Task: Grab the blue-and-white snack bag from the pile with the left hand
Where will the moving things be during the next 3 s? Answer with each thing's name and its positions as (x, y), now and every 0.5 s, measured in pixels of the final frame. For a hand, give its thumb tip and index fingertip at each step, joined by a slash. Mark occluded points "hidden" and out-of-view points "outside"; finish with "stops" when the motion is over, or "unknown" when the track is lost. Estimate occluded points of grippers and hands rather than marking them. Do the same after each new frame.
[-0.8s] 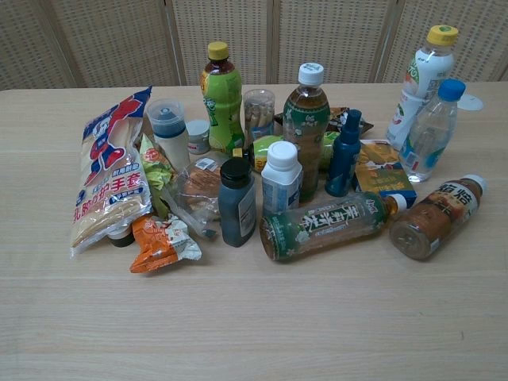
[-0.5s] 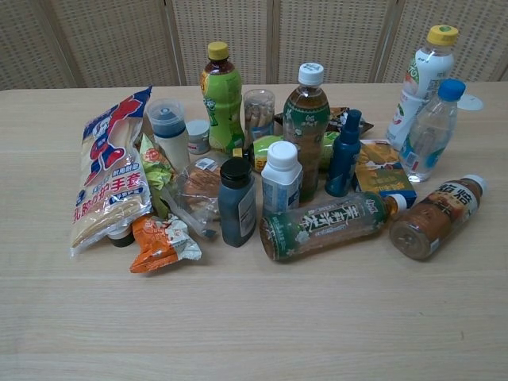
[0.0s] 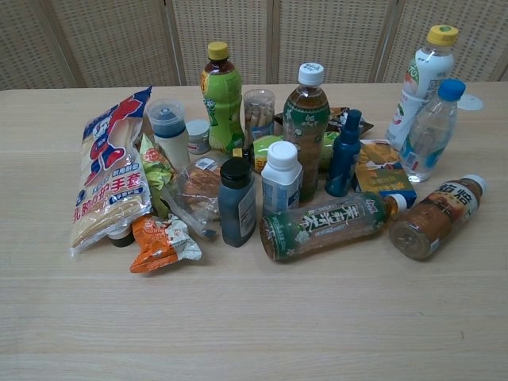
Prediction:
blue-and-white plastic bag with red print: (112, 171) (112, 171) (112, 171) (112, 172) (111, 175) (108, 176) (99, 145)
five-fingered robot hand: outside outside outside (64, 174)/(120, 114) (96, 179)/(149, 125) (89, 177)/(131, 143) (62, 138)/(97, 107)

